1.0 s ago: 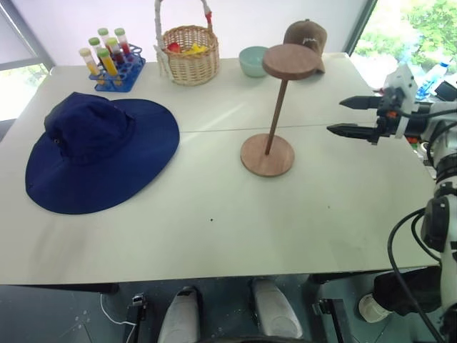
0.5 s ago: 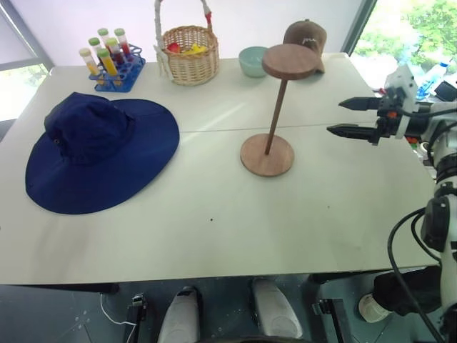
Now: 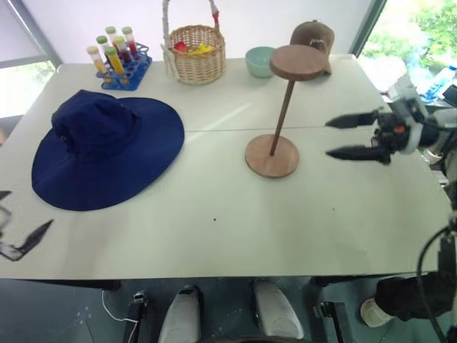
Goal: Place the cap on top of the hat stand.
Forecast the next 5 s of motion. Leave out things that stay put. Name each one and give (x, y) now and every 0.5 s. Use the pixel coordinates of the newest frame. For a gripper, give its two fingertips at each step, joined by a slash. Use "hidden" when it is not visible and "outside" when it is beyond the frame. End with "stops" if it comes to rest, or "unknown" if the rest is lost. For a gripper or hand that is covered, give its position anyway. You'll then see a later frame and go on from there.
navy blue wide-brimmed hat: (106, 149) (109, 147) (114, 141) (119, 138) (121, 134) (108, 135) (93, 124) (98, 121) (91, 98) (121, 51) (191, 33)
left gripper: (11, 192)/(54, 219) (89, 176)/(121, 199) (114, 163)/(139, 186) (130, 162)/(153, 184) (136, 149)/(154, 171) (121, 144)/(126, 151) (84, 134)/(87, 139) (79, 144)/(82, 146) (51, 109)/(55, 112) (66, 4)/(69, 7) outside
right gripper: (325, 124)/(325, 153) (313, 142)/(319, 177) (313, 138)/(317, 172) (313, 137)/(316, 172) (313, 139)/(315, 174) (313, 139)/(314, 174) (313, 139)/(313, 174) (313, 136)/(313, 171) (323, 114)/(320, 149) (332, 101)/(326, 136) (354, 100)/(344, 136)

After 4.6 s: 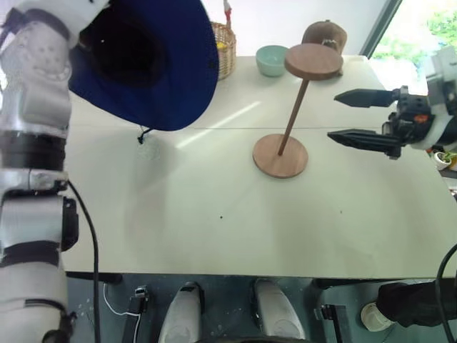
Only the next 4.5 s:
navy blue wide-brimmed hat: (130, 49) (207, 30) (283, 17) (340, 29) (335, 31) (344, 55) (293, 112) (288, 131) (293, 134) (302, 131)
left gripper: outside outside outside outside outside (265, 32)/(265, 37) (236, 91)/(235, 94) (222, 146)/(221, 149) (221, 152)/(219, 159) (214, 134)/(208, 166)
right gripper: (333, 99)/(327, 134) (359, 100)/(348, 137) (382, 101)/(367, 139) (391, 100)/(374, 137) (388, 100)/(373, 134) outside outside outside (453, 116)/(438, 143) (443, 112)/(428, 139)

